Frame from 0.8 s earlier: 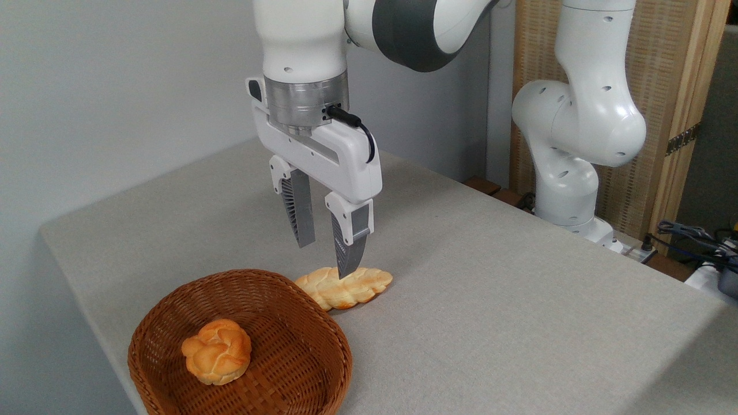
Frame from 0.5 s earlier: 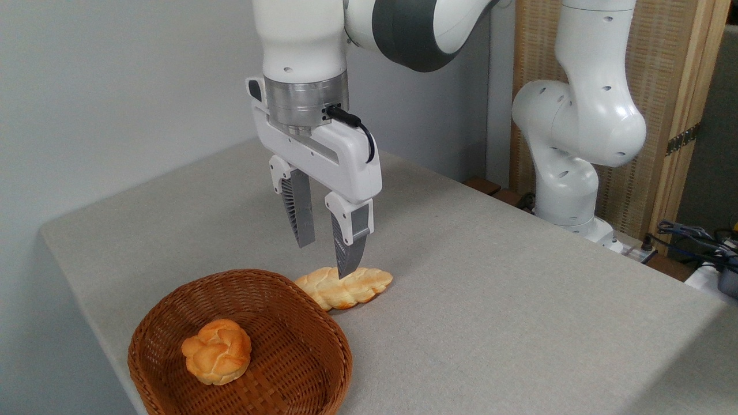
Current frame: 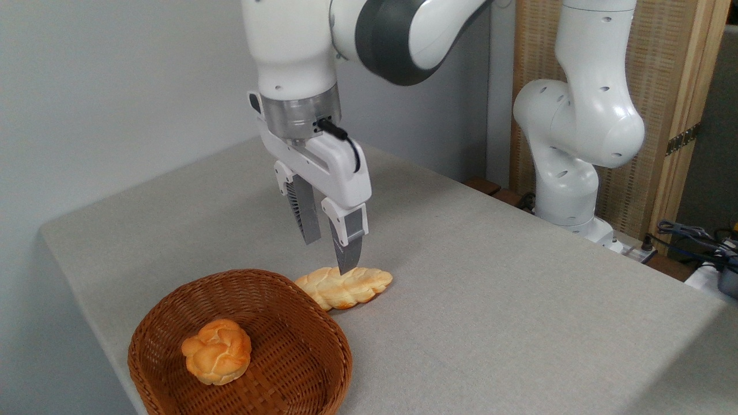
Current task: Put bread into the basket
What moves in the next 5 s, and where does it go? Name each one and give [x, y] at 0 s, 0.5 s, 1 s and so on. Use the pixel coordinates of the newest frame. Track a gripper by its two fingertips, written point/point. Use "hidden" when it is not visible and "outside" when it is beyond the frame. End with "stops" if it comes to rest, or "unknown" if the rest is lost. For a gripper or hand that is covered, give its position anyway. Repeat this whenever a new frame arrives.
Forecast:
long braided bread: [340, 288] [340, 288] [340, 287] [336, 281] [333, 275] [331, 272] [330, 267] [326, 248] [297, 244] [266, 264] [271, 300]
robot gripper: [312, 242]/[346, 273] [324, 254]/[349, 285] [333, 263]/[350, 296] [334, 266]/[349, 298] [334, 269]/[349, 301] [336, 271]/[347, 297] [338, 268]/[345, 284] [335, 246]/[341, 261] [307, 242]/[315, 258] [273, 249]/[287, 270] [268, 252]/[291, 278]

